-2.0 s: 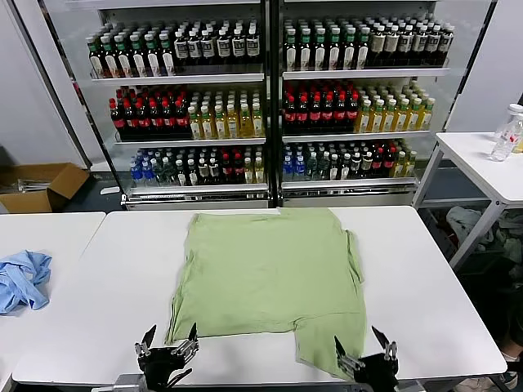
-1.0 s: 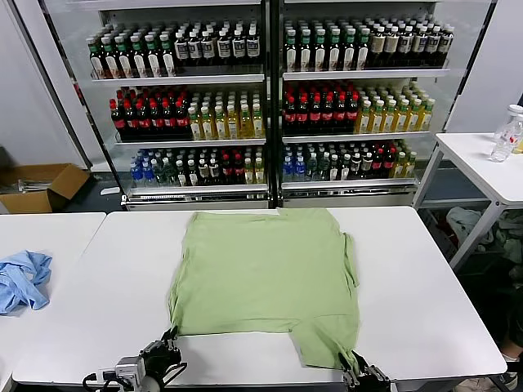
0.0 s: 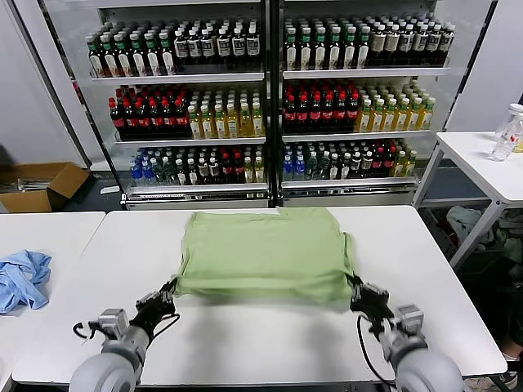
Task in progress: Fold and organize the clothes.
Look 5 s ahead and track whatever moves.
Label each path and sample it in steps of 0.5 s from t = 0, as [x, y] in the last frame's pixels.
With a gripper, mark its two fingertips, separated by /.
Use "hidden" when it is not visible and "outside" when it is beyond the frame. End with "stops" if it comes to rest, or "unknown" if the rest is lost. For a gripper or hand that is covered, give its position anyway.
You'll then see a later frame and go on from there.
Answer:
light green polo shirt: [266, 255] [266, 252] [266, 252] [266, 252] [268, 255] [267, 271] [266, 290] stops
robot's left gripper: [174, 284]/[176, 284] [178, 265]/[182, 265] [167, 272]/[189, 271] [173, 279]/[189, 278] [185, 282]/[187, 282] [179, 302]/[180, 302] [159, 318]/[169, 317] [143, 283]/[172, 280] [159, 253]/[188, 250] [168, 252]/[196, 250] [179, 252]/[193, 251]
robot's right gripper: [351, 267]/[348, 268] [343, 237]/[330, 241] [364, 254]/[336, 262] [354, 271]/[338, 275] [348, 279]/[345, 279] [355, 298]/[352, 299] [368, 296]/[350, 304] [371, 246]/[341, 254] [346, 216]/[320, 221] [329, 224]/[309, 228] [319, 231]/[313, 232]

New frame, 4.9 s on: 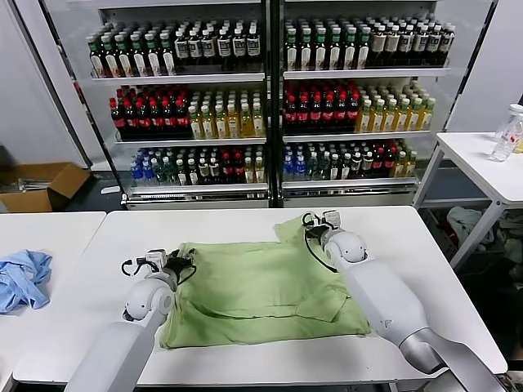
light green polo shirt: [266, 288] [266, 287] [268, 283] [269, 290] [270, 298] [263, 303] [228, 301] [192, 298] [186, 298] [199, 298] [212, 299]
robot's left gripper: [177, 252]/[194, 251] [184, 251]/[187, 250] [178, 241]/[179, 240] [182, 263]/[184, 262] [183, 282]/[187, 282] [167, 295]/[189, 294] [177, 302]/[185, 302] [136, 295]/[138, 294] [103, 250]/[104, 249] [183, 250]/[184, 249] [224, 263]/[233, 260]
robot's right gripper: [320, 230]/[311, 231] [317, 229]/[315, 230] [323, 210]/[322, 211] [343, 230]/[341, 231] [356, 271]/[348, 273] [369, 282]/[343, 288] [375, 278]/[344, 286] [375, 271]/[344, 278] [374, 269]/[343, 277] [377, 267]/[346, 275] [375, 265]/[344, 273]

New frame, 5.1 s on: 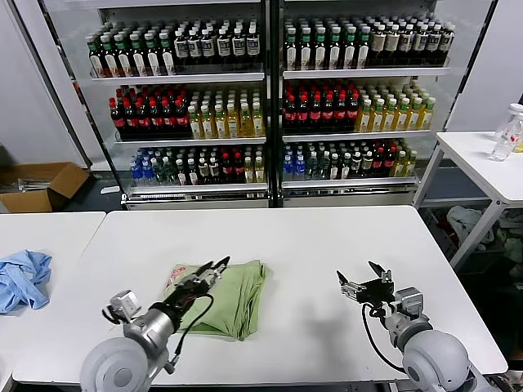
light green polo shirt: [215, 299] [215, 299] [215, 299] [207, 297] [185, 290] [143, 275] [151, 272] [193, 277] [217, 279] [217, 279] [231, 277]
robot's left gripper: [219, 264]/[232, 260] [164, 278]/[192, 274] [161, 291]/[184, 288] [179, 290]/[184, 288] [143, 274]/[144, 273] [74, 239]/[76, 238] [207, 255]/[208, 254] [244, 242]/[260, 241] [154, 257]/[189, 253] [112, 268]/[150, 262] [107, 270]/[146, 263]
robot's right gripper: [373, 264]/[343, 272] [370, 265]/[339, 272] [376, 263]/[344, 270] [384, 260]/[352, 267] [387, 255]/[355, 262] [377, 251]/[344, 258] [374, 243]/[341, 252] [367, 238]/[334, 246] [318, 252]/[289, 260] [276, 267]/[260, 273] [274, 274]/[272, 274]

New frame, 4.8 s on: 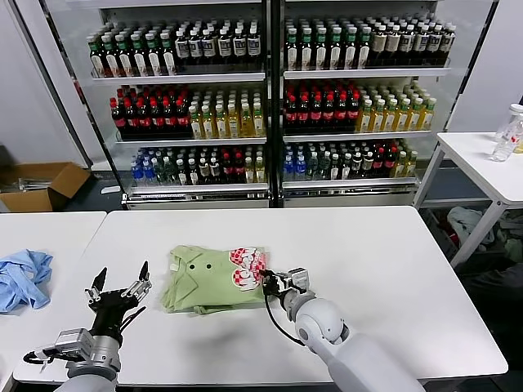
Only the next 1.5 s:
light green polo shirt: [217, 279] [252, 273] [280, 269] [280, 269]
robot's left gripper: [106, 271]/[144, 264] [115, 269]/[153, 263] [125, 270]/[163, 265] [130, 271]/[170, 268]
robot's right gripper: [270, 273]/[264, 275] [304, 268]/[302, 269] [345, 241]/[333, 244] [384, 239]/[349, 247]

